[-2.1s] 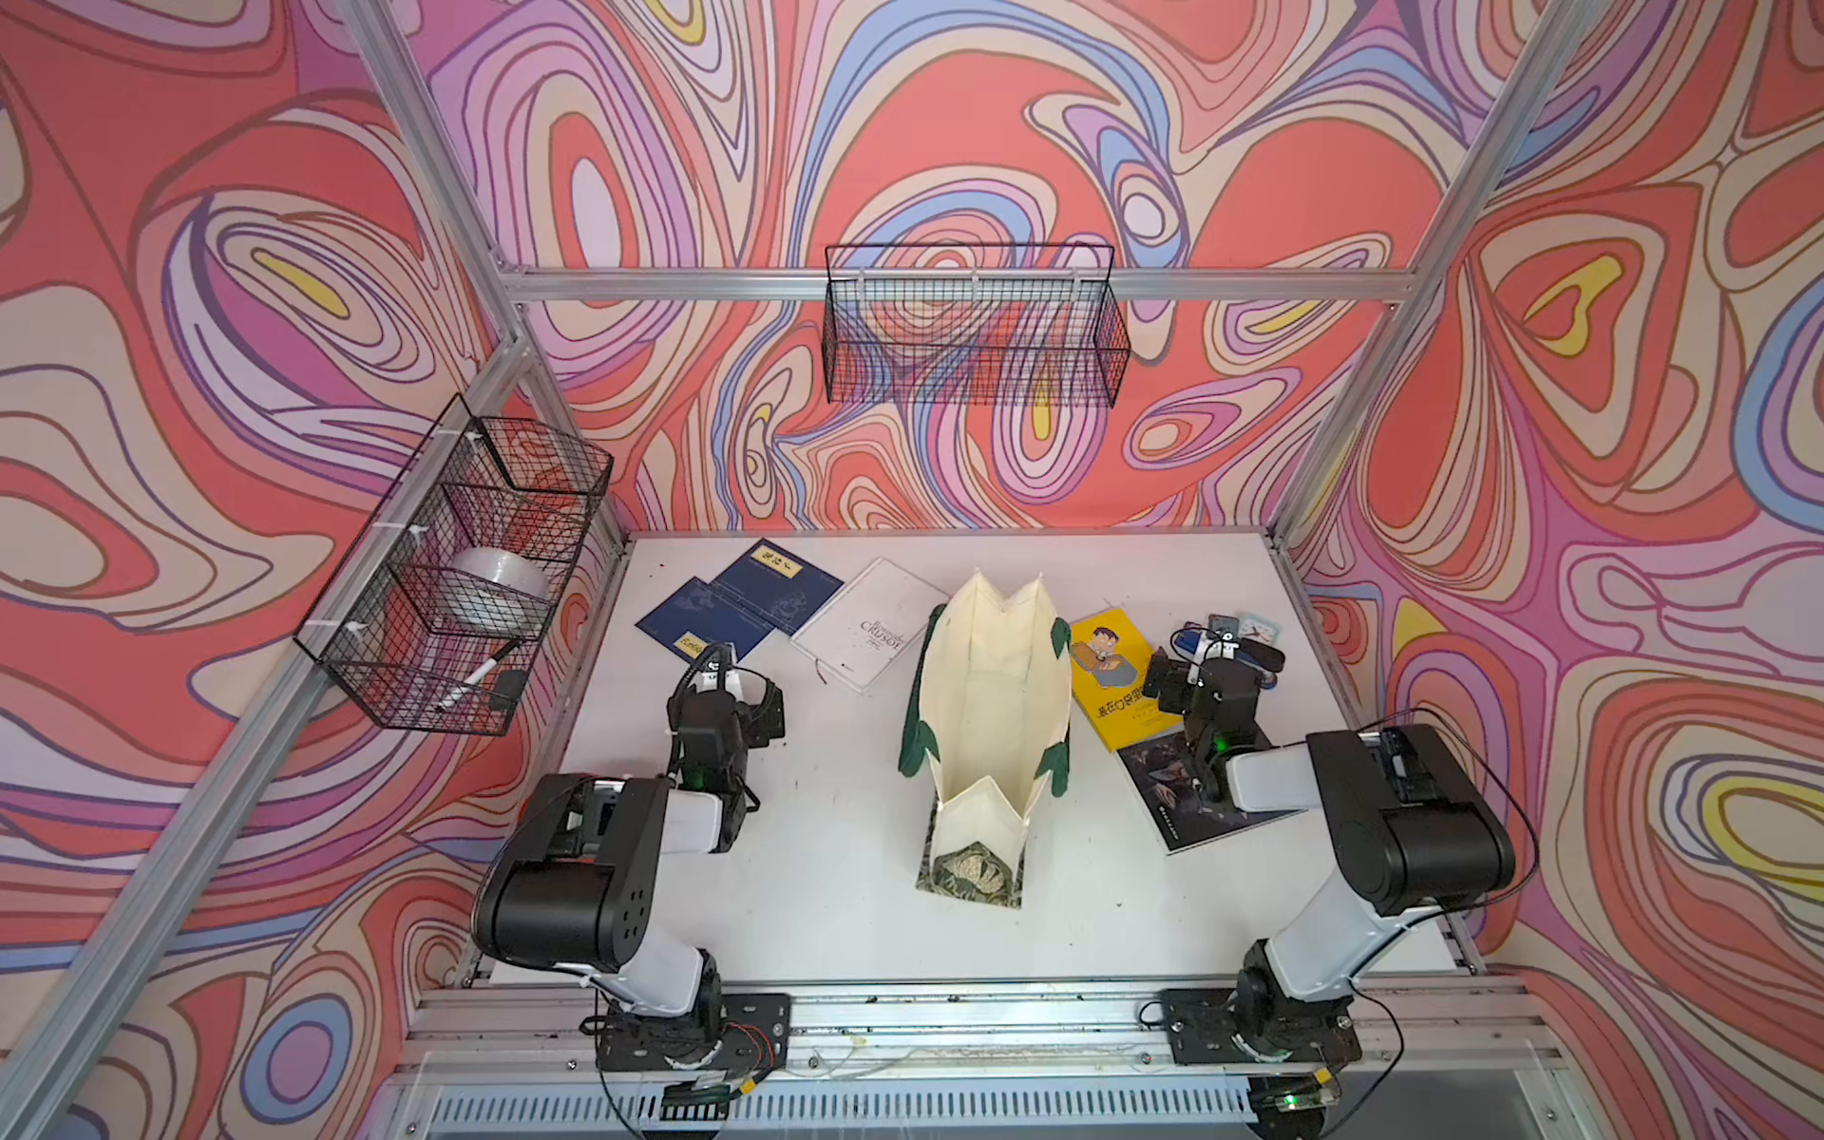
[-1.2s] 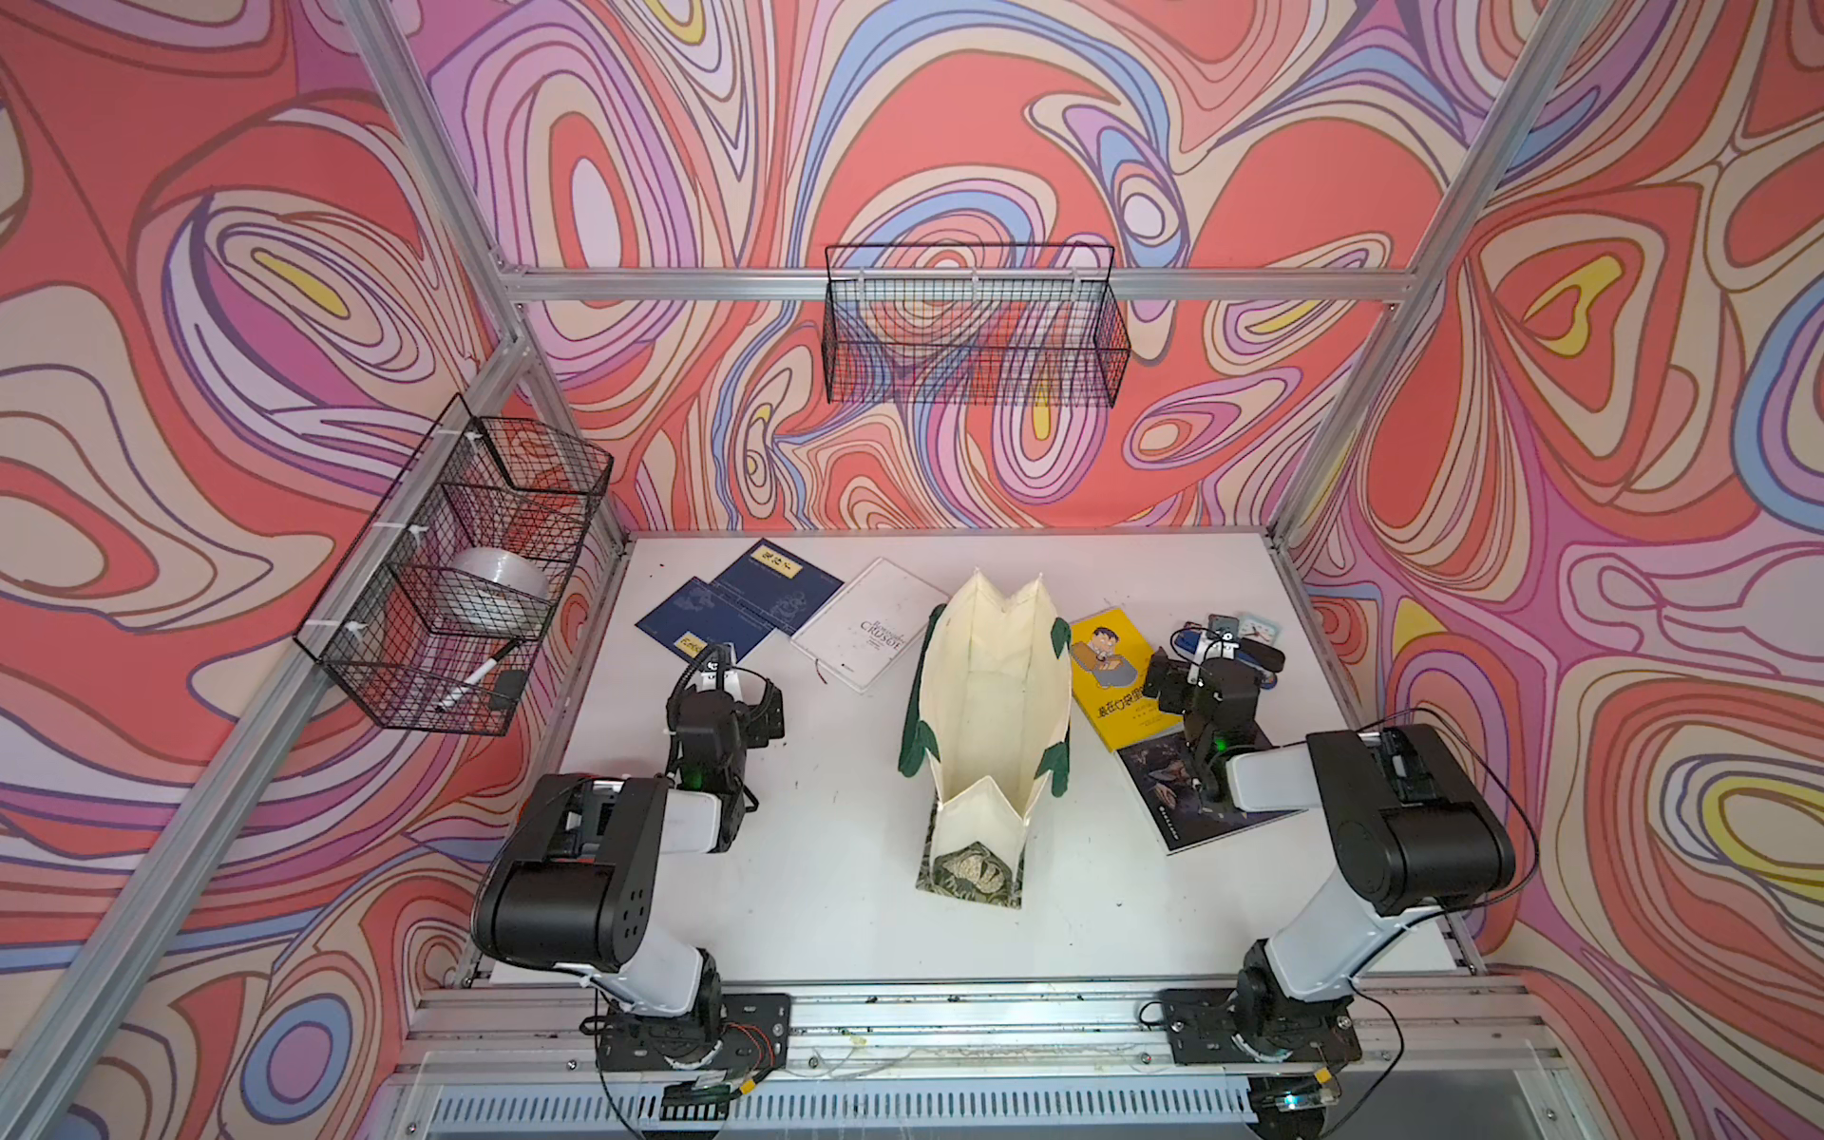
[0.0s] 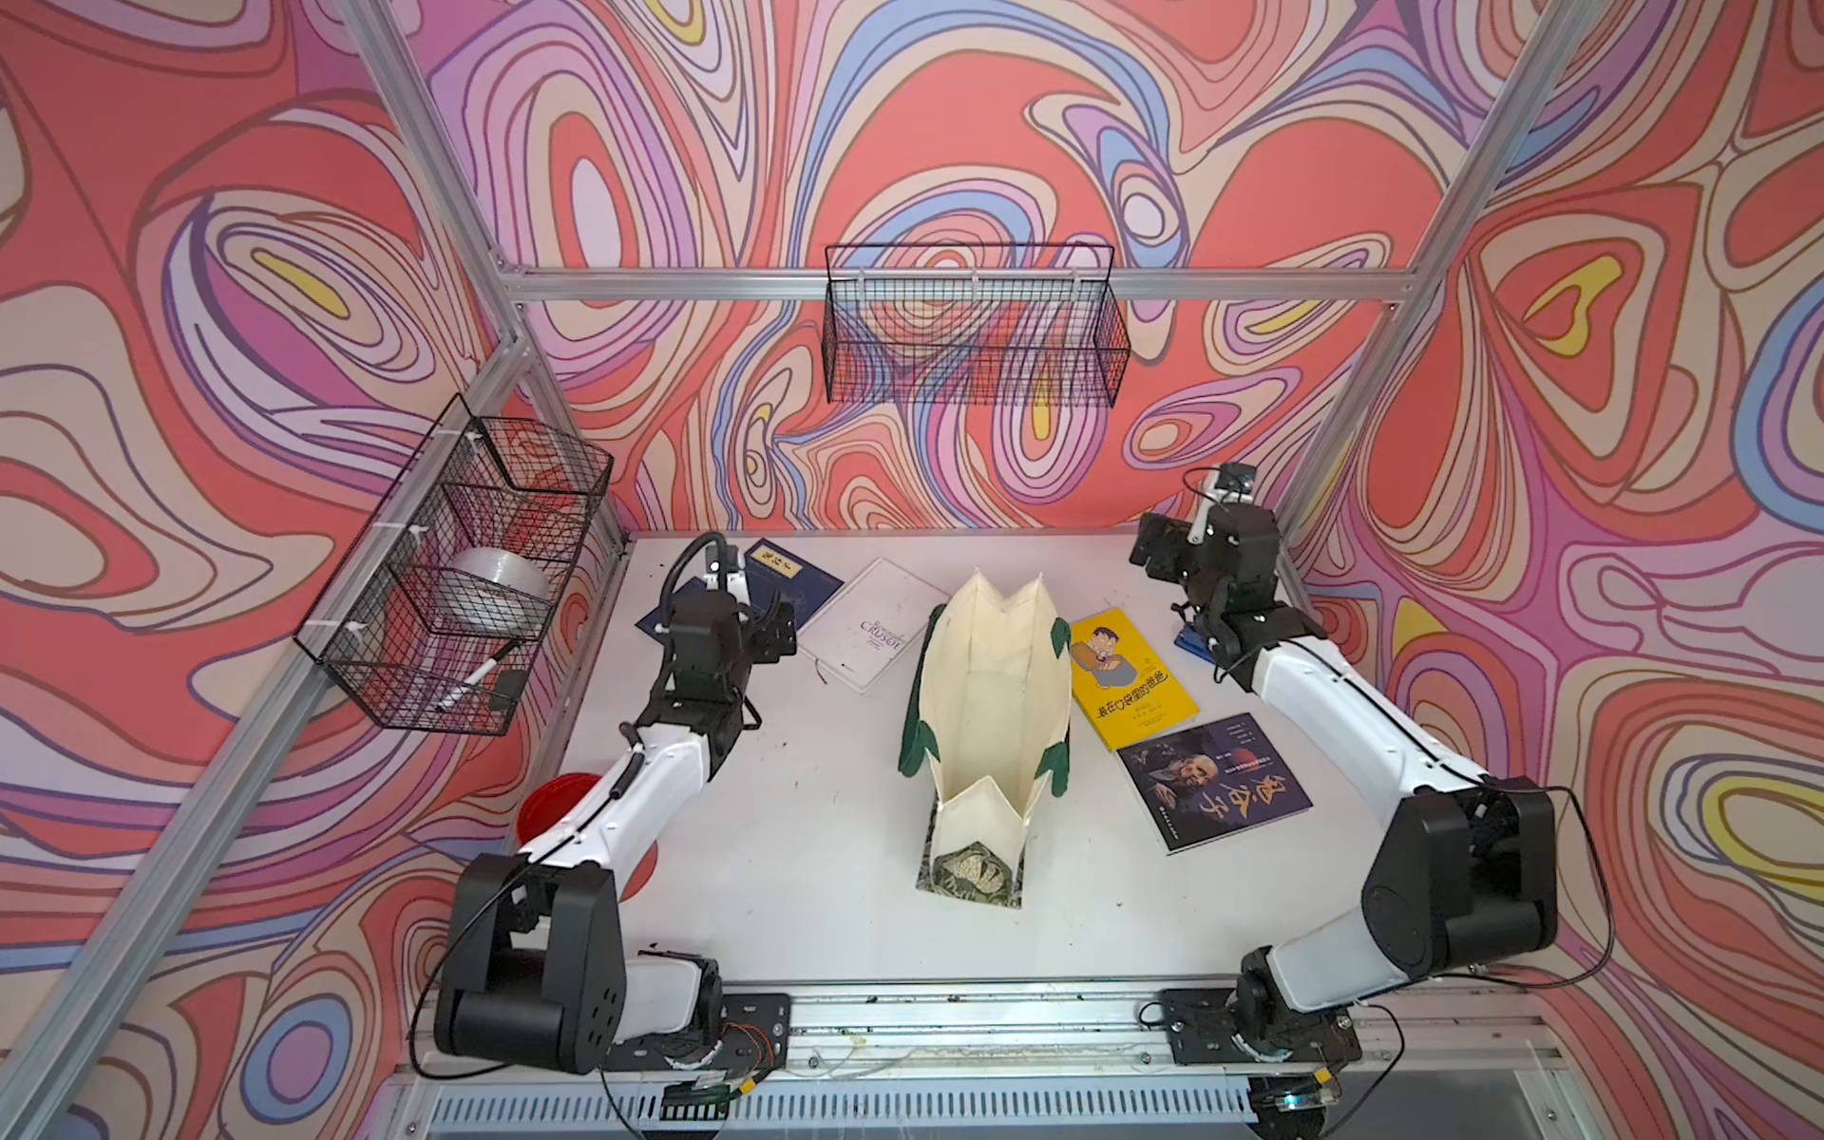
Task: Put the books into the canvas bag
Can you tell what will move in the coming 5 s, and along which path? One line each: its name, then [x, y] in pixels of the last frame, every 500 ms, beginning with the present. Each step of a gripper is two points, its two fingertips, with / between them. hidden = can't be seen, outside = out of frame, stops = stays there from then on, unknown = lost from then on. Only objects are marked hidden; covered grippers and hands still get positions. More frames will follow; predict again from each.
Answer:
cream canvas bag with green handles: [986, 735] [986, 735] [986, 735] [986, 735] [989, 712] [991, 665] [1000, 640] stops
white book: [869, 621] [869, 621] [869, 621] [869, 621] [867, 624] [862, 627] [866, 639] [881, 670] [878, 670] [872, 670] [888, 698]
robot's left gripper: [712, 599]/[783, 598] [810, 588]/[864, 590] [817, 610]/[869, 613] [805, 675]/[855, 672] [804, 655]/[855, 653] [804, 604]/[848, 595] [835, 650]/[864, 645] [815, 744]/[856, 737] [795, 625]/[841, 614] [822, 591]/[861, 580] [844, 624]/[869, 619]
robot's right gripper: [1143, 518]/[1207, 532] [936, 524]/[992, 520] [882, 575]/[936, 564] [1042, 562]/[1112, 560] [1043, 629]/[1044, 629] [1007, 545]/[1010, 545] [985, 535]/[988, 534] [936, 529]/[973, 505] [1040, 553]/[1091, 538] [873, 675]/[911, 651] [873, 694]/[911, 676]

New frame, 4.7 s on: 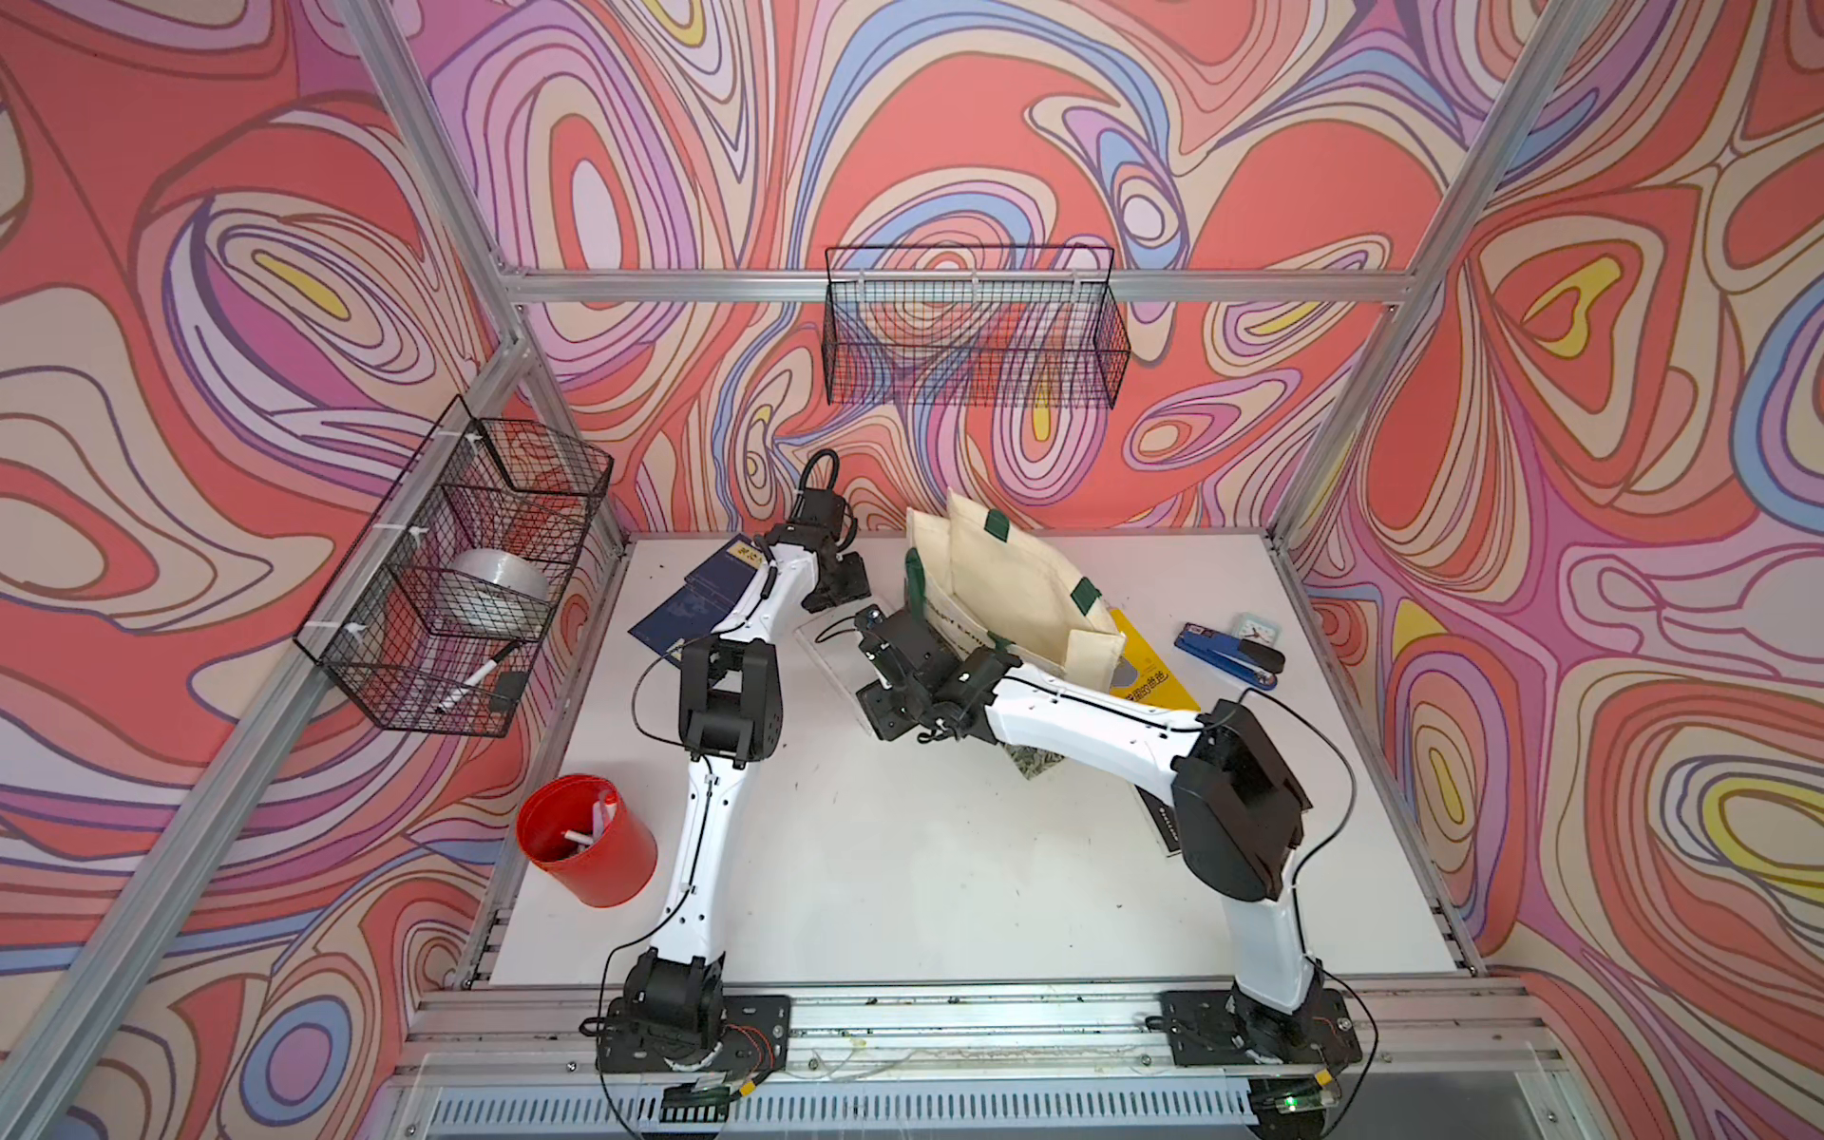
white book: [881, 673] [892, 715] [906, 734] [902, 750] [898, 752] [884, 727] [855, 691] [847, 647] [906, 589] [926, 551] [987, 498]
robot's left gripper: [835, 599]/[865, 590] [849, 656]/[874, 652] [808, 742]/[851, 731] [805, 846]/[839, 824] [854, 805]/[882, 766] [875, 777]/[886, 750] [851, 752]/[856, 745] [828, 665]/[837, 664] [887, 603]/[893, 605] [872, 581]/[902, 586] [843, 562]/[887, 553]
robot's right gripper: [868, 702]/[904, 681] [886, 684]/[925, 668] [896, 707]/[940, 686] [890, 723]/[928, 710] [902, 744]/[946, 734] [906, 740]/[950, 735] [895, 735]/[938, 728] [939, 557]/[987, 538] [953, 579]/[956, 572] [958, 569]/[958, 567] [1024, 488]/[1034, 486]

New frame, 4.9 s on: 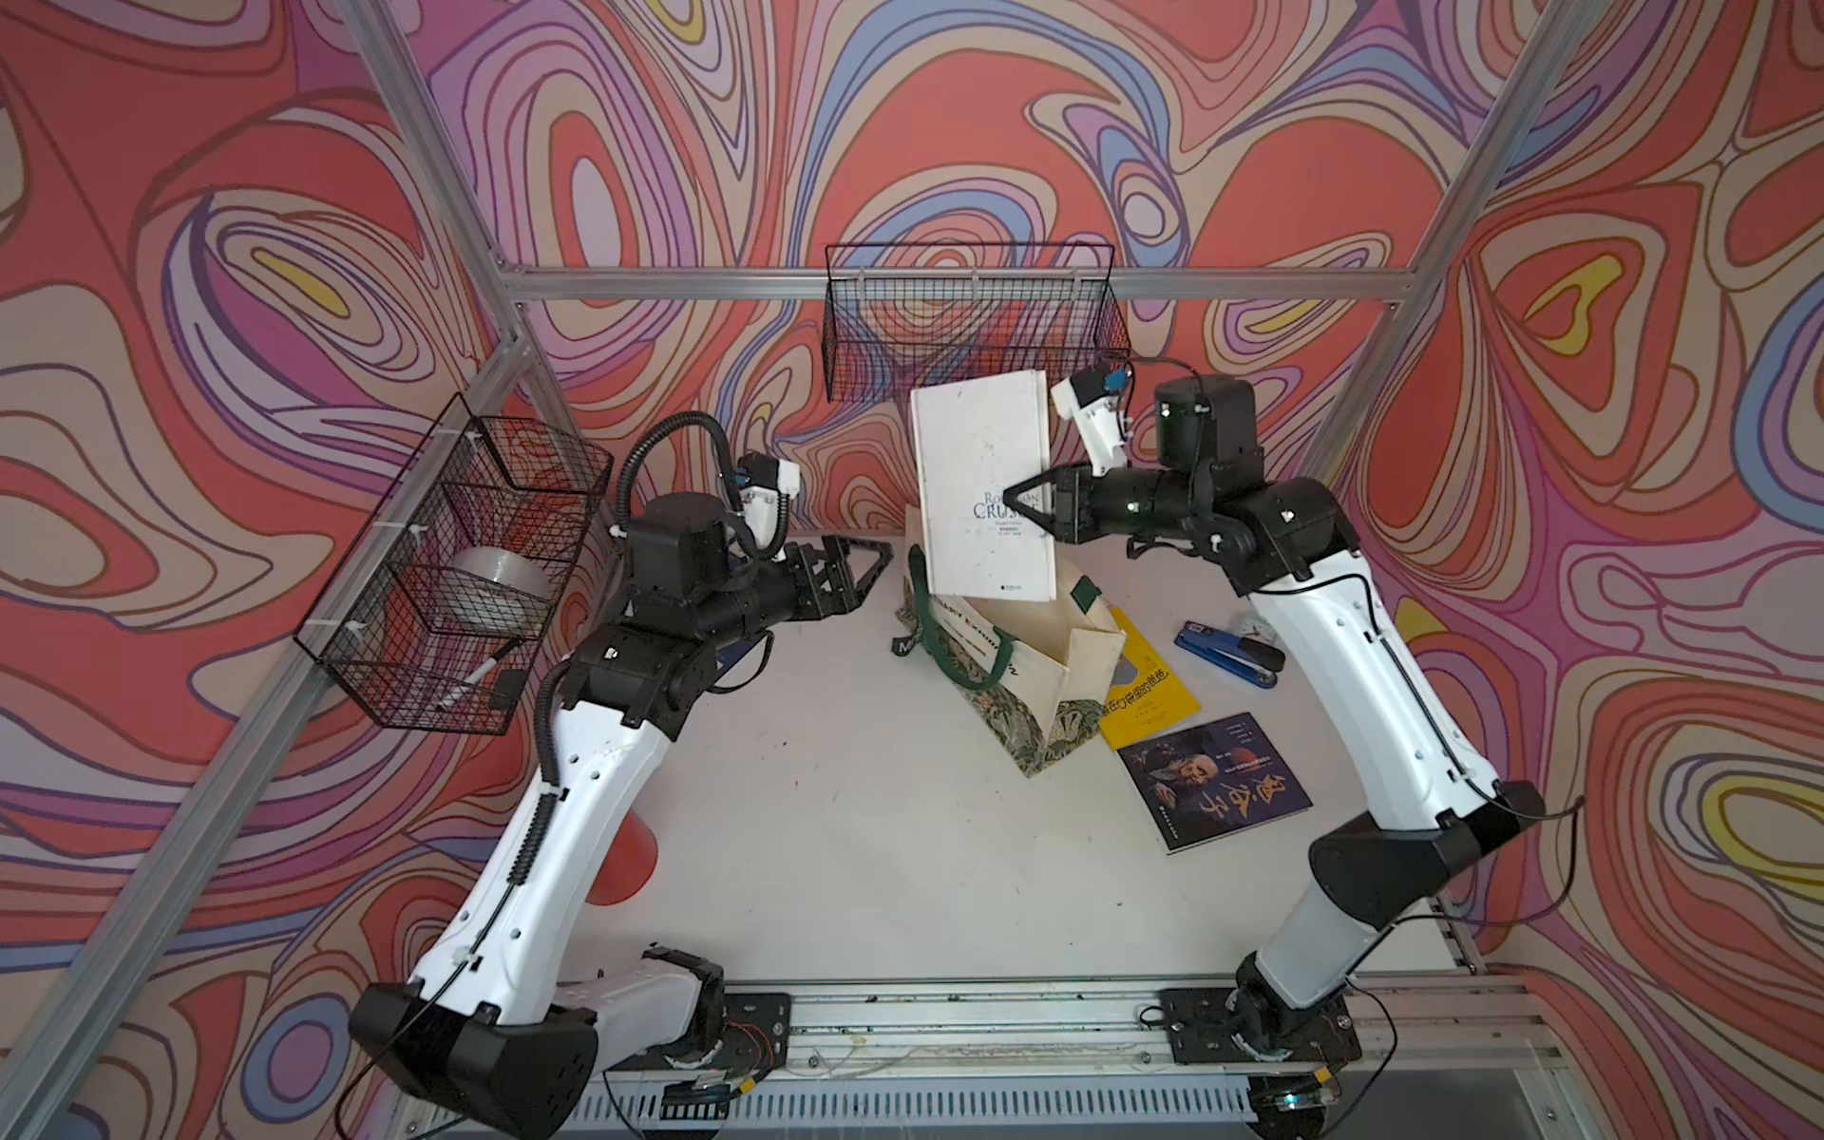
cream canvas bag with green handles: [1012, 633] [1012, 633] [1012, 633] [1012, 633] [1012, 633] [1012, 633] [991, 629] [963, 624] stops
white book: [983, 487] [1000, 539] [1014, 589] [1007, 614] [1009, 618] [1009, 618] [989, 618] [963, 618] stops
robot's left gripper: [841, 559]/[889, 552] [891, 618]/[925, 608] [905, 641]/[935, 629] [906, 643]/[936, 631] [893, 642]/[925, 630] [846, 644]/[886, 633] [761, 573]/[816, 565] [779, 611]/[830, 607] [795, 619]/[842, 618] [913, 746]/[950, 769] [1046, 805]/[1080, 833]
robot's right gripper: [1008, 497]/[1016, 496] [1047, 536]/[1058, 532] [1019, 597]/[1029, 593] [991, 631]/[1015, 622] [1000, 574]/[1038, 561] [1020, 558]/[1059, 546] [844, 640]/[878, 620] [844, 644]/[880, 626] [966, 536]/[1013, 525] [1137, 609]/[1187, 620] [1121, 635]/[1165, 647]

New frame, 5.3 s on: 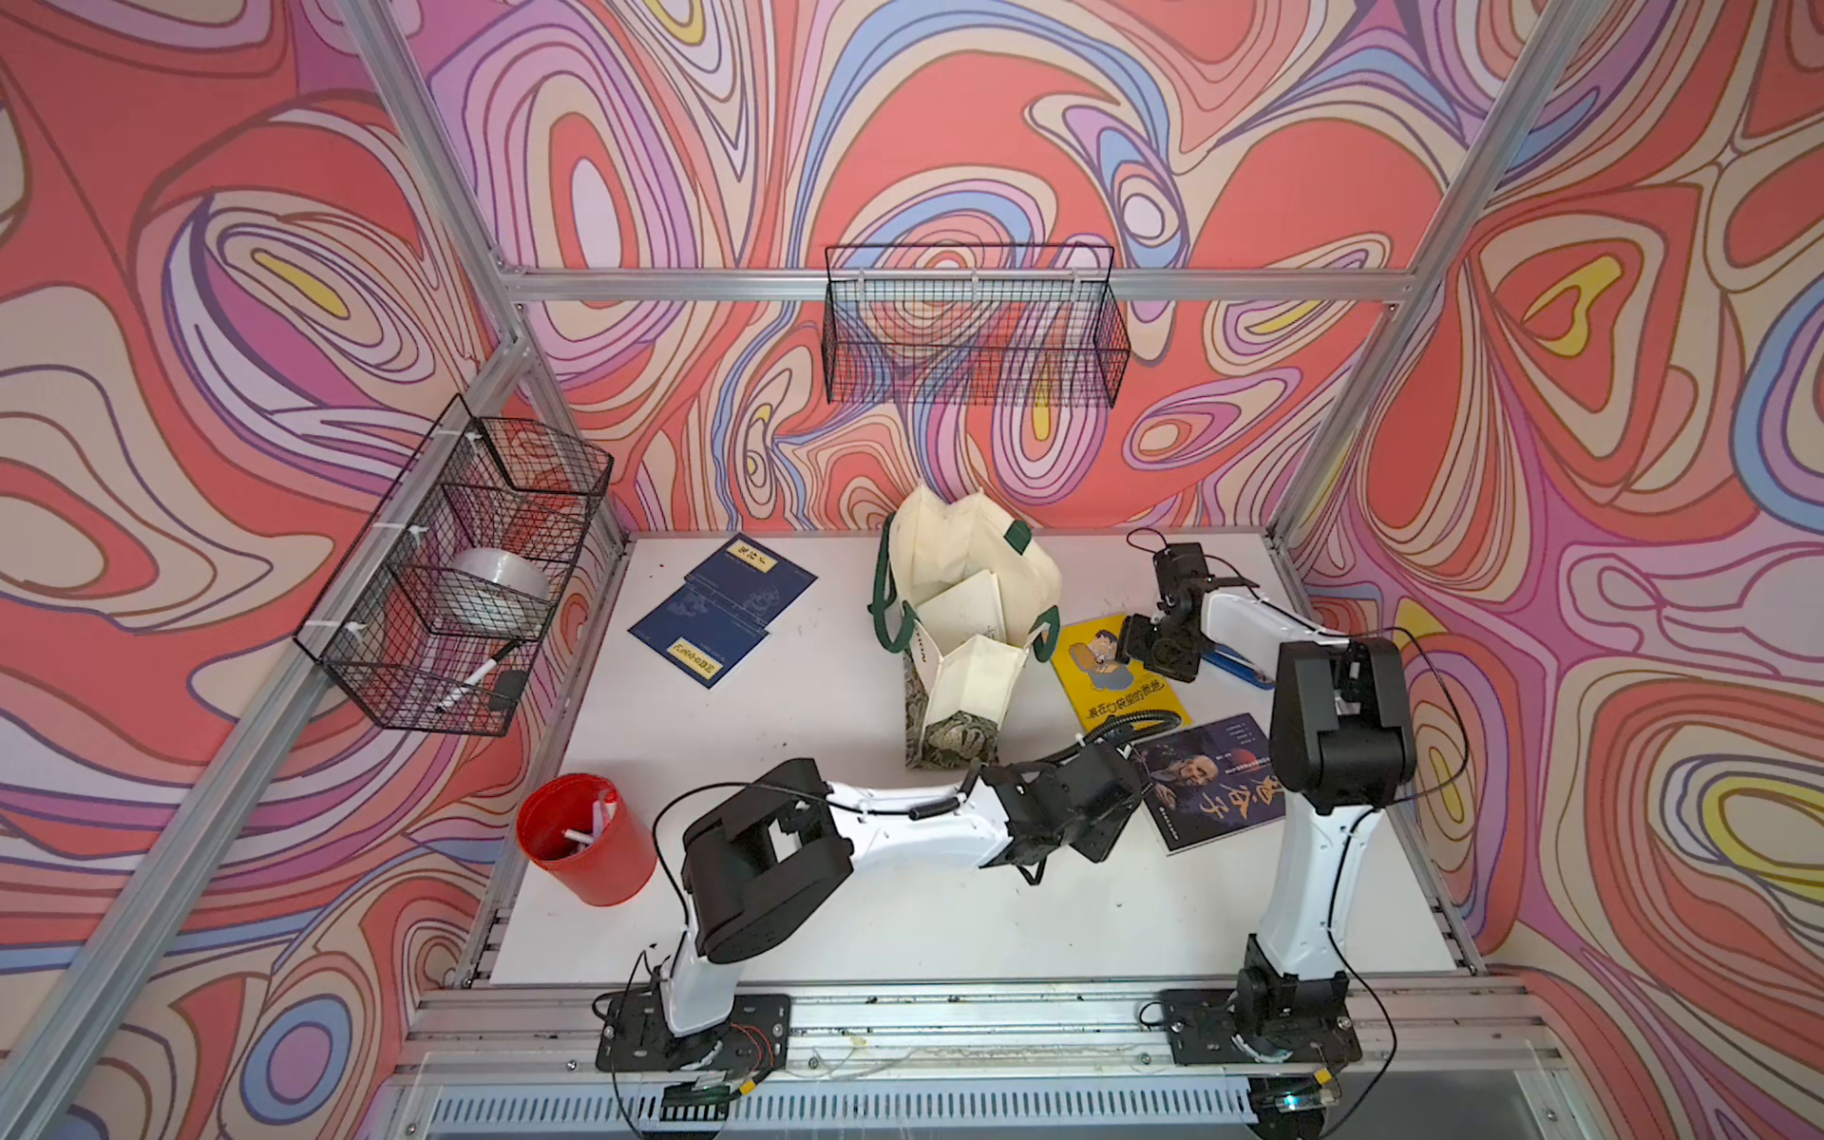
yellow cartoon book: [1120, 678] [1069, 687] [1061, 689] [1066, 689] [1077, 698] [1072, 702] [1057, 735] [1035, 795] [1032, 795] [1041, 776] [1045, 736]
robot's left gripper: [1078, 788]/[1118, 815] [1018, 774]/[1063, 789] [987, 780]/[1030, 788] [1073, 713]/[1114, 731] [1018, 678]/[1063, 693] [1012, 694]/[1050, 703] [1002, 768]/[1035, 775] [960, 826]/[1006, 830] [966, 810]/[998, 797] [1002, 813]/[1017, 803] [1033, 750]/[1040, 752]
robot's right gripper: [1119, 660]/[1158, 673] [1086, 718]/[1111, 727] [1079, 754]/[1109, 765] [1117, 694]/[1144, 712] [1110, 690]/[1136, 710] [1103, 684]/[1124, 699] [1086, 743]/[1100, 751] [1068, 789]/[1093, 800] [1063, 784]/[1085, 792] [1061, 783]/[1077, 791] [1097, 669]/[1139, 681]

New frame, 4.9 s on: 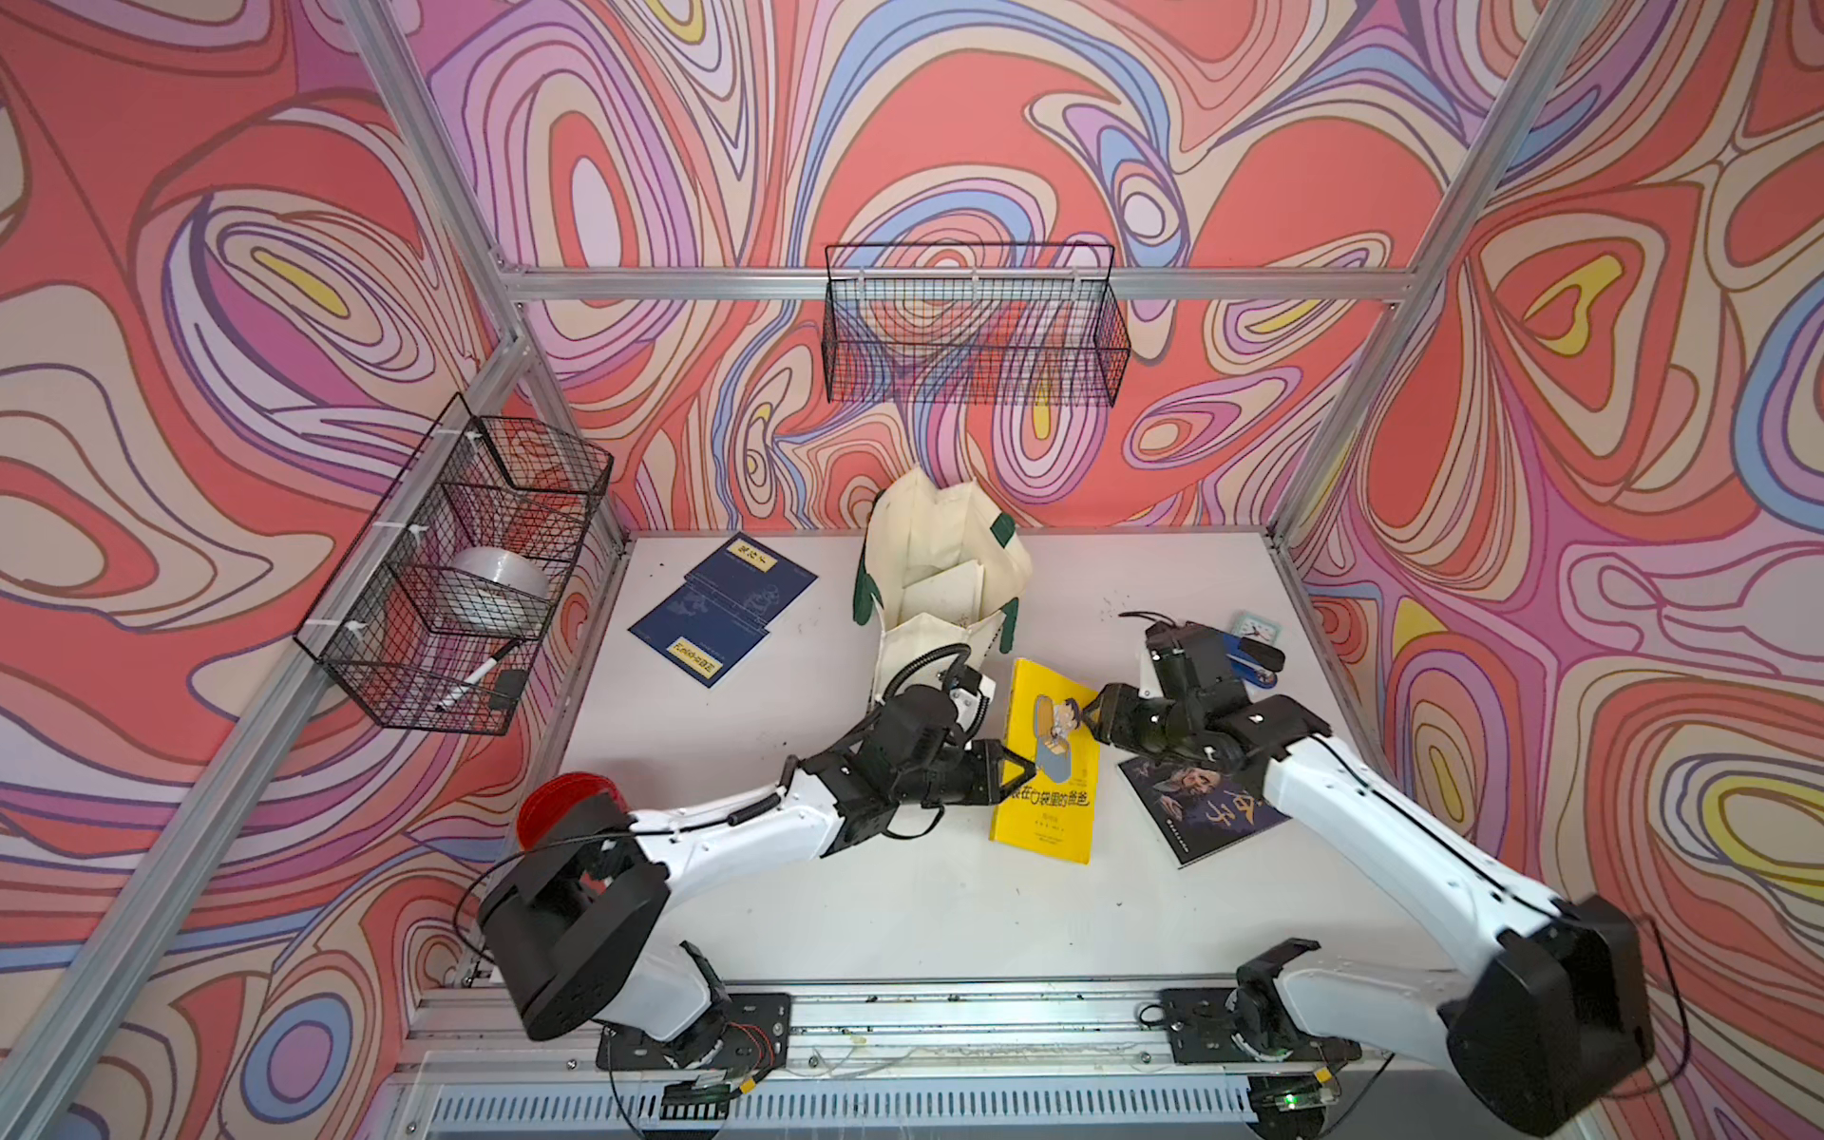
yellow cartoon book: [1049, 761] [1032, 636] [1003, 598] [997, 585] [991, 572] [987, 558] [993, 539] [958, 545] [938, 568] [926, 600] [923, 604]
robot's left gripper: [1026, 771]/[1033, 771] [998, 654]/[1005, 657] [968, 622]/[973, 625] [947, 596]/[949, 597] [949, 576]/[949, 579] [922, 578]/[941, 586] [814, 564]/[873, 565] [827, 595]/[881, 597] stops
robot's right gripper: [1083, 715]/[1115, 726] [1090, 616]/[1128, 614] [1043, 617]/[1044, 616] [1041, 614]/[1044, 610] [1044, 587]/[1029, 581] [1034, 557]/[1034, 558] [1010, 514]/[1017, 519] [971, 540]/[979, 544] [941, 575]/[949, 578] [918, 569]/[950, 582] [956, 530]/[995, 537]

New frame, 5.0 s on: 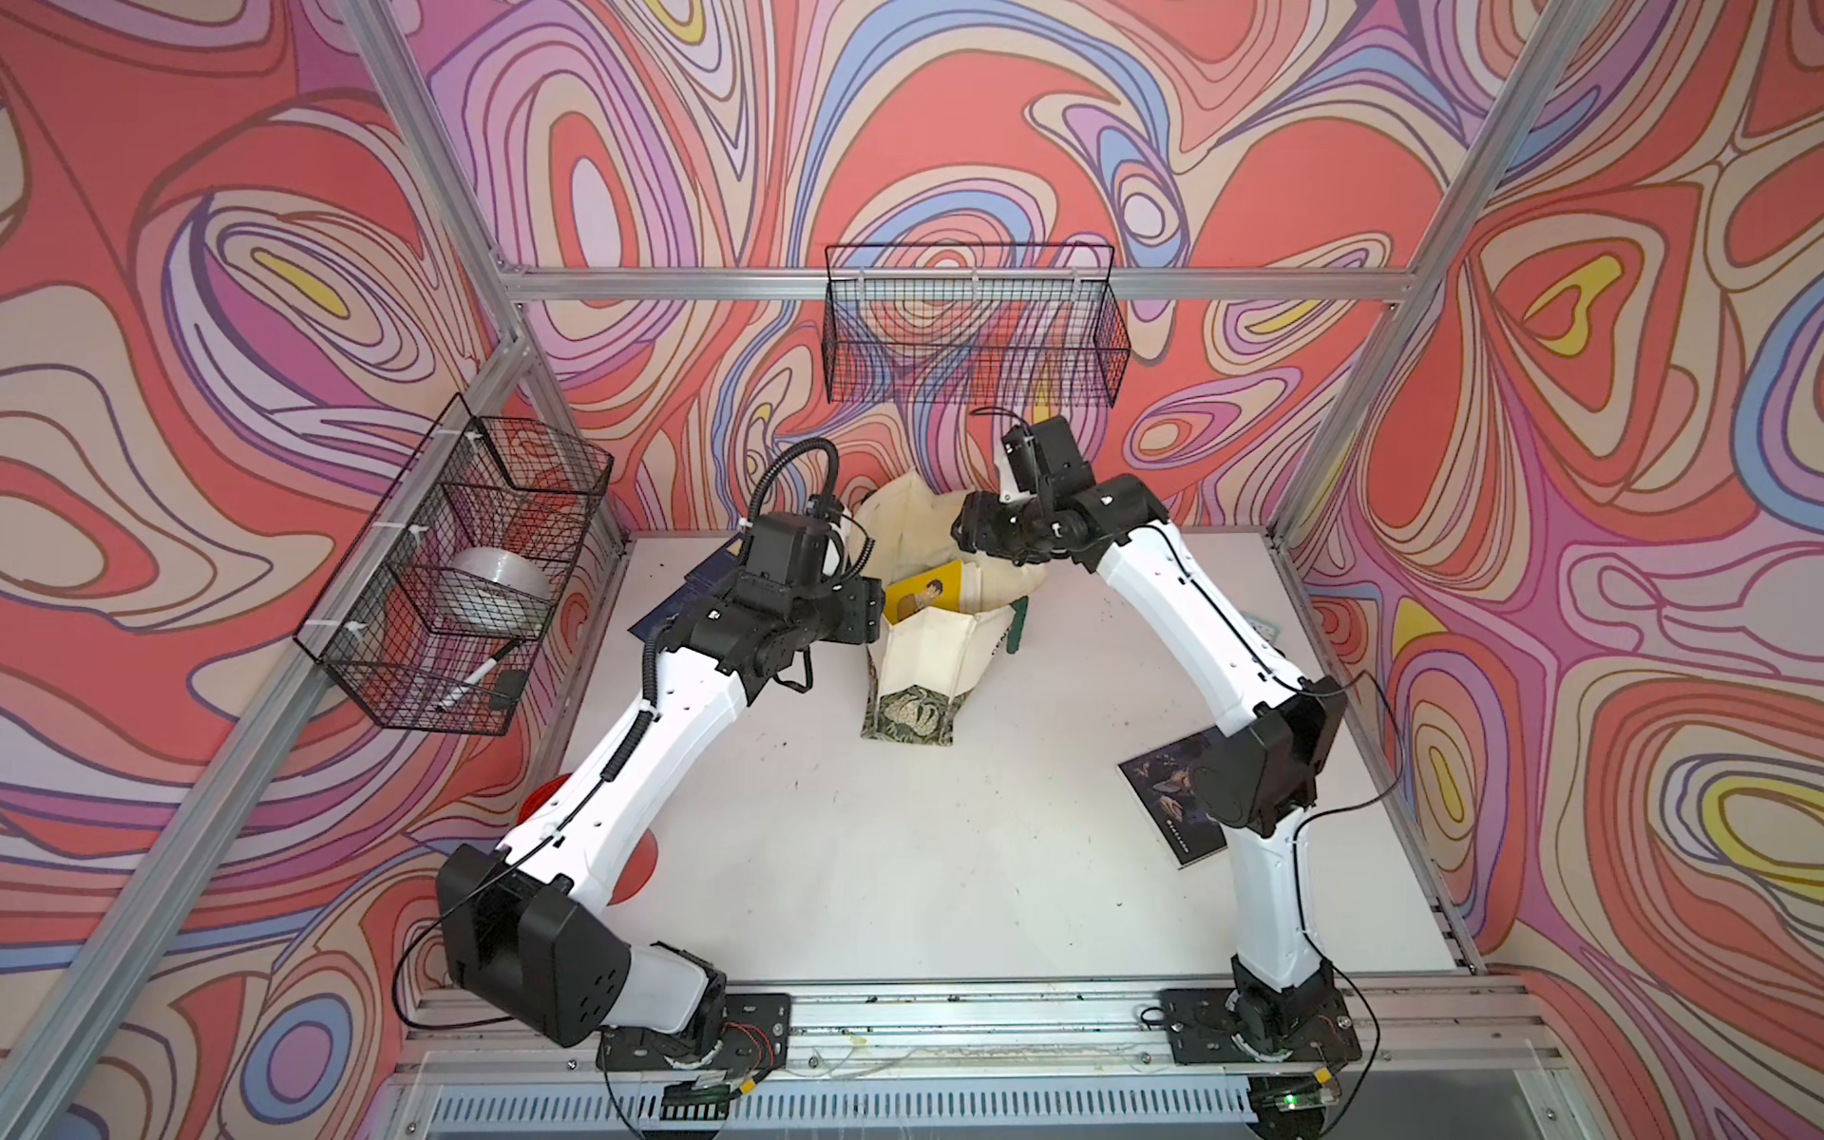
dark book with portrait cover: [1217, 789] [1217, 789] [1217, 789] [1178, 785] [1143, 781] [1135, 779] [1121, 769] [1106, 767] [1100, 724] [1083, 647] [1043, 690]
robot's left gripper: [831, 593]/[884, 598] [979, 622]/[1031, 662] [1066, 729]/[1108, 775] [1043, 753]/[1087, 794] [1007, 766]/[1054, 801] [1041, 760]/[1092, 777] [1058, 786]/[1104, 786] [1072, 794]/[1097, 782] [1080, 747]/[1088, 748] [1035, 681]/[1042, 688] [969, 712]/[972, 724]
robot's right gripper: [956, 530]/[995, 537] [1141, 571]/[1188, 591] [1204, 726]/[1250, 756] [1133, 740]/[1159, 754] [1079, 750]/[1122, 767] [1178, 793]/[1218, 825] [1148, 776]/[1170, 796] [1132, 771]/[1151, 790] [1144, 700]/[1170, 724] [1147, 599]/[1164, 606] [1168, 572]/[1168, 530]

